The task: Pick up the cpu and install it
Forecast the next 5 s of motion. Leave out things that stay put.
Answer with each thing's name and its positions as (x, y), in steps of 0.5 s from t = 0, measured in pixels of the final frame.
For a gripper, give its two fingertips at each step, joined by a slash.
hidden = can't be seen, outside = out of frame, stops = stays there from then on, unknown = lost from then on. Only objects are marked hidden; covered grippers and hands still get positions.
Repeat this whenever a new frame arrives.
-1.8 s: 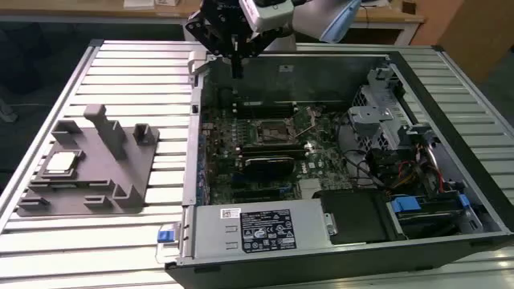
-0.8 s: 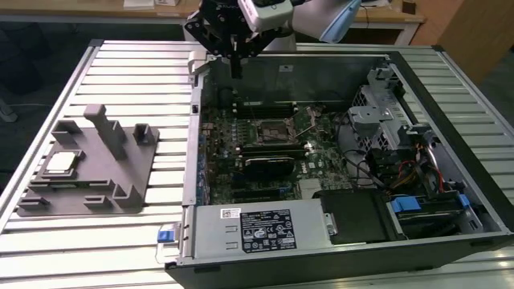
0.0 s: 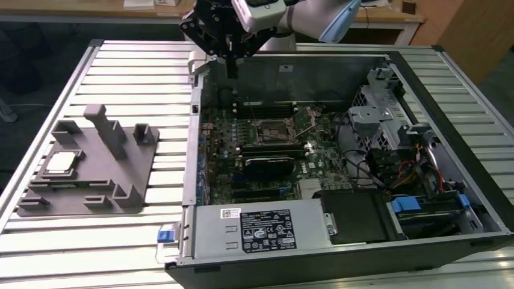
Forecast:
gripper: (232, 75)/(232, 75) (228, 75)/(227, 75) (223, 75)/(222, 75) (216, 75)/(216, 75) (209, 75)/(208, 75) (202, 75)/(202, 75) (194, 75)/(194, 75) (186, 75)/(185, 75) (178, 75)/(177, 75) (171, 75)/(171, 75) (165, 75)/(165, 75)

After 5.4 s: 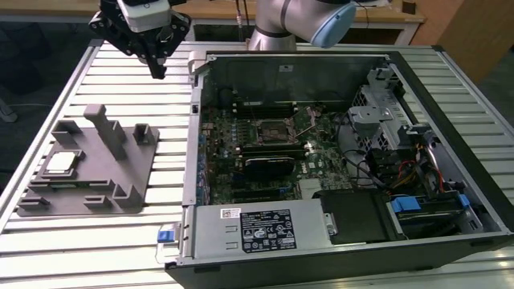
gripper: (159, 75)/(159, 75) (153, 76)/(153, 76) (148, 76)/(148, 76) (142, 77)/(141, 77) (135, 77)/(135, 77) (129, 78)/(128, 78) (123, 79)/(122, 79) (116, 79)/(116, 79) (111, 80)/(110, 80) (105, 81)/(105, 81) (100, 81)/(100, 81)

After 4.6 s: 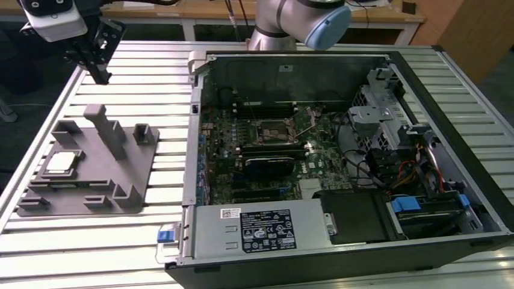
gripper: (104, 81)/(104, 81) (99, 82)/(99, 82) (95, 83)/(94, 83) (91, 84)/(91, 84) (88, 85)/(87, 85) (84, 86)/(84, 86) (81, 88)/(80, 88) (77, 89)/(77, 89) (74, 90)/(74, 90) stops

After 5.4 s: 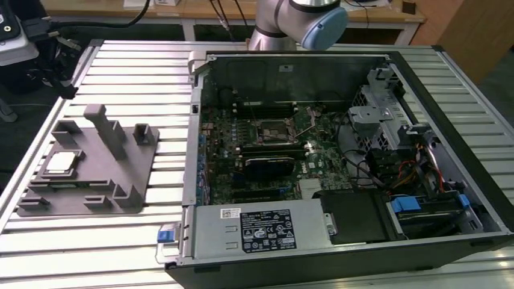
gripper: (71, 95)/(70, 95) (69, 96)/(69, 96) (68, 98)/(68, 98) (67, 99)/(66, 99) (66, 101)/(65, 101) (63, 103)/(63, 102) (61, 104)/(61, 104) (60, 105)/(60, 105) (59, 107)/(59, 107) stops

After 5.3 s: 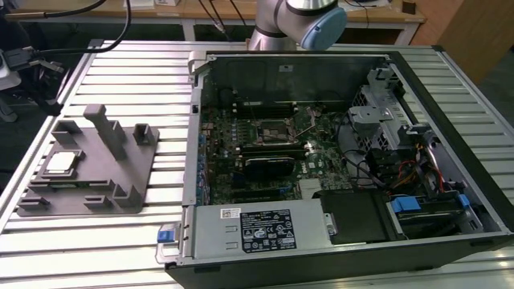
gripper: (57, 112)/(56, 112) (56, 113)/(56, 113) (56, 115)/(56, 115) (56, 115)/(56, 115) (56, 115)/(56, 115) (57, 116)/(56, 116) (56, 118)/(56, 118) (55, 121)/(55, 121) (54, 123)/(54, 123) (53, 125)/(53, 125) (53, 127)/(53, 127)

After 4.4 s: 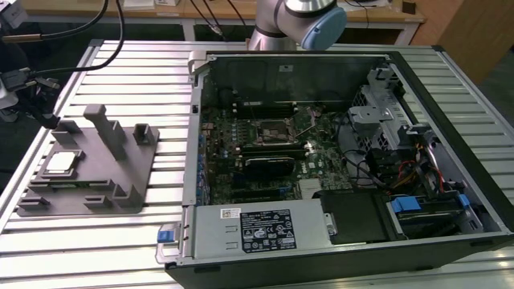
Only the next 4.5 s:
gripper: (54, 125)/(53, 125) (53, 127)/(53, 127) (53, 129)/(53, 129) (52, 132)/(52, 132) (51, 133)/(51, 133) (51, 135)/(51, 135) (51, 136)/(51, 136) (52, 138)/(52, 138) (53, 141)/(52, 141) (54, 143)/(53, 143)

